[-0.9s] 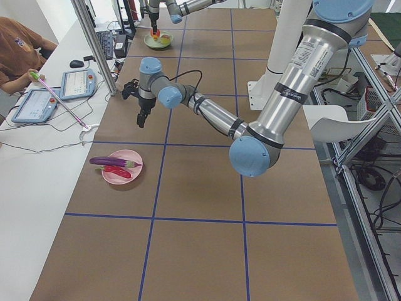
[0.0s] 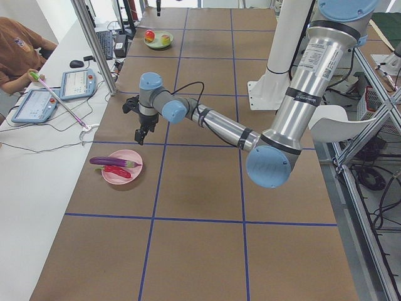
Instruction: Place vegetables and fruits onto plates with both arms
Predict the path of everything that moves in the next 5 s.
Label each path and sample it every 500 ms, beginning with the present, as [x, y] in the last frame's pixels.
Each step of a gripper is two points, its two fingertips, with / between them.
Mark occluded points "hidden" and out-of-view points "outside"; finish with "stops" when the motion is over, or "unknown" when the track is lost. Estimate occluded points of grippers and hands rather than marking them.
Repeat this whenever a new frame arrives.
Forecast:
robot's left gripper: [141, 144]/[151, 132] [144, 173]/[157, 159] [155, 188]/[166, 172] [165, 207]/[174, 190] [174, 211]/[181, 190] [179, 215]/[184, 193] [178, 215]/[183, 193] [176, 215]/[182, 192] [176, 215]/[182, 193] [178, 221]/[183, 198] [177, 225]/[182, 202]
robot's right gripper: [159, 17]/[158, 11] [176, 6]/[176, 1] [185, 4]/outside [190, 7]/[191, 2] [193, 8]/[194, 4] [194, 6]/[195, 3] [195, 5]/[196, 2] stops

